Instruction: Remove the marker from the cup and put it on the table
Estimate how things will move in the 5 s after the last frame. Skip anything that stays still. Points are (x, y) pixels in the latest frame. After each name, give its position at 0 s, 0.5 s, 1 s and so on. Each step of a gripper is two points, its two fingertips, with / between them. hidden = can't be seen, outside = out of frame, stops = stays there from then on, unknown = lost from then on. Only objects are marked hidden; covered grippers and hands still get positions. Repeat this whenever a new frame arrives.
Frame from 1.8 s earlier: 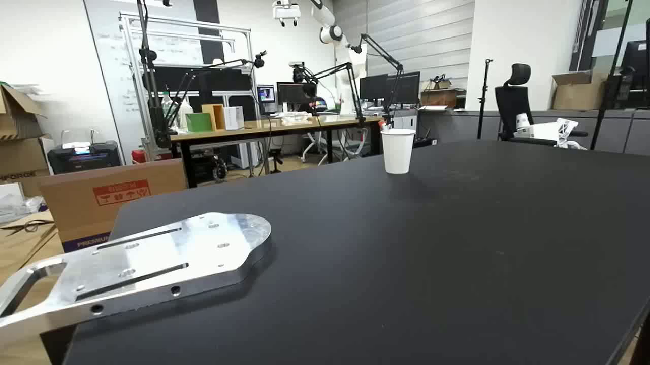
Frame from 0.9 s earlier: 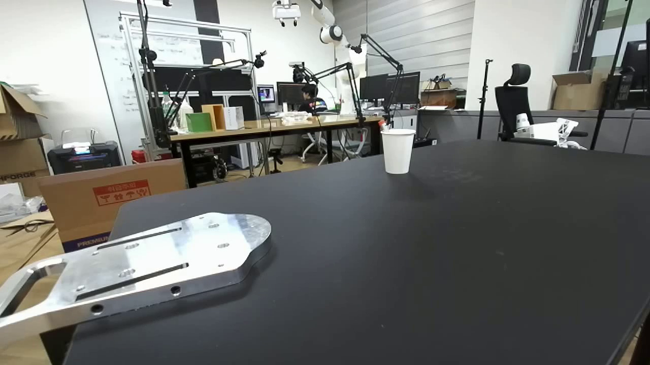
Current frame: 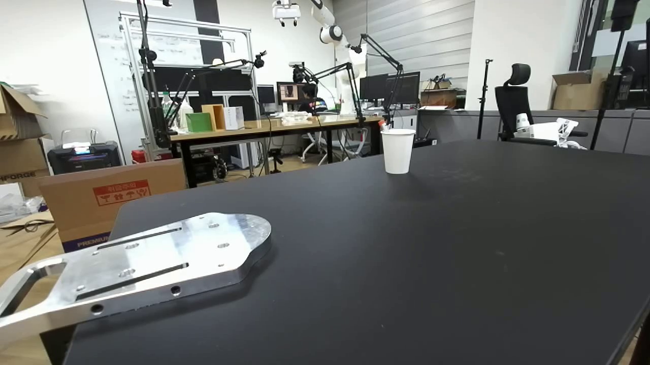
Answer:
gripper: (620, 29)/(622, 17) (530, 79)/(530, 76) (465, 99)/(459, 99) (447, 95)/(440, 96) (447, 96)/(440, 96) (434, 99)/(427, 101) (419, 110)/(411, 112) (411, 114)/(404, 118) stops

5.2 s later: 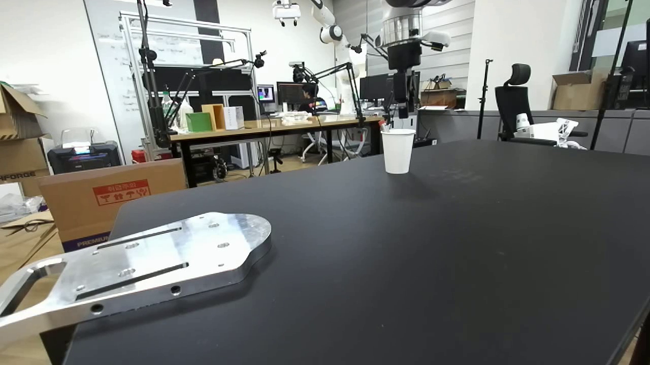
red-capped marker: (393, 145) (393, 145) (393, 145) (393, 145) (393, 145) (393, 145) (392, 135) (392, 124) (395, 113) (410, 99) (430, 94)
gripper: (409, 113)/(404, 119) (406, 111)/(400, 117) (399, 114)/(392, 121) (393, 117)/(386, 124) (388, 120)/(381, 127) (385, 126)/(382, 129) (384, 127)/(383, 128) (383, 116)/(381, 117) (383, 95)/(381, 96) (388, 71)/(386, 72) (423, 76)/(421, 77)

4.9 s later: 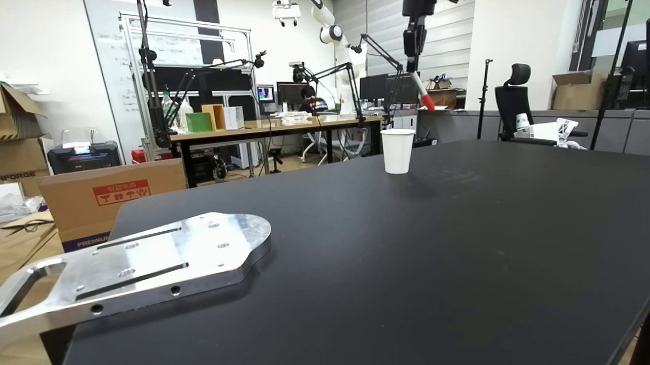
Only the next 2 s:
red-capped marker: (421, 88) (453, 109) (474, 136) (491, 154) (494, 162)
gripper: (412, 71)/(410, 72) (442, 92)/(440, 93) (460, 121)/(458, 121) (474, 142)/(472, 142) (471, 156)/(469, 157)

